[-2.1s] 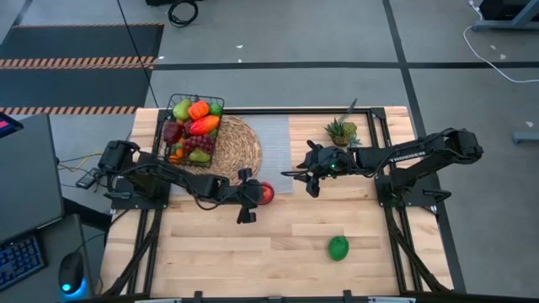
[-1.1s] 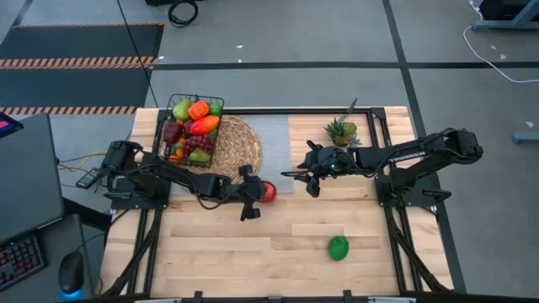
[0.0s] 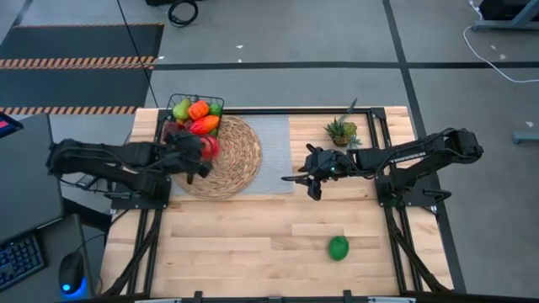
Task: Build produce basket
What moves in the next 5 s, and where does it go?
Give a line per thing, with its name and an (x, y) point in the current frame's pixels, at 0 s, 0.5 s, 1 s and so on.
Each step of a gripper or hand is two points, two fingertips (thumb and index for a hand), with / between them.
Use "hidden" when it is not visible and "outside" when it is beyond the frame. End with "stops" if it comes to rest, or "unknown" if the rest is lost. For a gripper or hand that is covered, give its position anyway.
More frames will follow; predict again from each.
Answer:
red apple: (206, 147) (195, 147) (184, 146) (175, 146) stops
green lime: (339, 248) (339, 248) (339, 248) (339, 248) (339, 248) (339, 248) (339, 248) (339, 249) (325, 248) (306, 250) (285, 246)
robot's left gripper: (206, 144)/(206, 144) (185, 140)/(185, 140) (168, 140)/(169, 140) (168, 137)/(178, 144) (208, 144)/(218, 155) (250, 172)/(255, 186) (285, 216)/(284, 231) (287, 219)/(286, 234) (286, 219)/(286, 234) (283, 229)/(281, 243) (279, 234)/(276, 248)
robot's right gripper: (296, 181)/(298, 172) (296, 182)/(299, 172) (296, 182)/(298, 172) (296, 184)/(298, 174) (301, 197)/(301, 187) (334, 224)/(333, 214) (343, 242)/(341, 231) (346, 256)/(343, 236) (336, 259)/(331, 237) (321, 258)/(320, 238) (297, 262)/(298, 245)

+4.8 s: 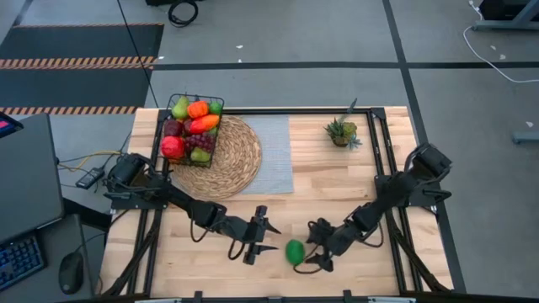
green lime: (295, 252) (270, 237) (270, 205) (280, 197) (264, 205) (259, 202) (254, 200) (250, 200) (248, 198) hidden hidden
robot's left gripper: (281, 234)/(278, 248) (277, 237)/(274, 252) (269, 224)/(269, 239) (270, 173)/(277, 192) (274, 184)/(274, 203) (266, 195)/(264, 214) (263, 191)/(261, 209) (256, 191)/(254, 210) (251, 190)/(250, 206) (240, 165)/(242, 182) (195, 129)/(206, 143)
robot's right gripper: (307, 261)/(308, 243) (286, 255)/(288, 238) (284, 252)/(284, 234) (291, 245)/(293, 227) (295, 220)/(299, 203) stops

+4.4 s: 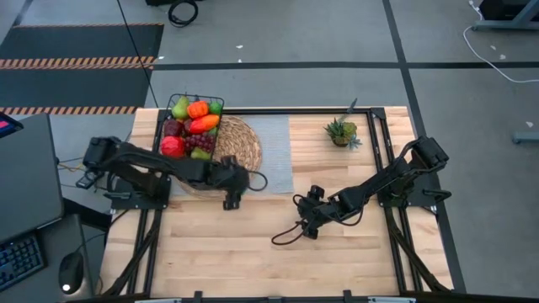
robot's left gripper: (243, 177)/(244, 194) (201, 131)/(211, 146) (196, 135)/(208, 151) (202, 136)/(213, 154) (218, 140)/(230, 158) (221, 170)/(232, 186) (236, 191)/(241, 205) (228, 189)/(228, 189) (221, 189)/(221, 189) (222, 183)/(222, 183) (210, 181)/(210, 181)
robot's right gripper: (297, 222)/(301, 204) (297, 223)/(300, 206) (298, 224)/(300, 206) (296, 218)/(299, 200) (295, 217)/(299, 199) (298, 218)/(302, 200) (298, 207)/(303, 189) (312, 189)/(312, 184) (321, 178)/(321, 177) (324, 174)/(324, 174) (335, 169)/(335, 169)

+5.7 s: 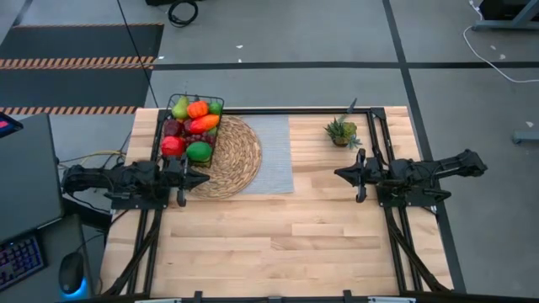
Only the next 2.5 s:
human hand: outside outside outside (25, 301)/(38, 295) (40, 290)/(52, 271) (52, 281)/(64, 257)

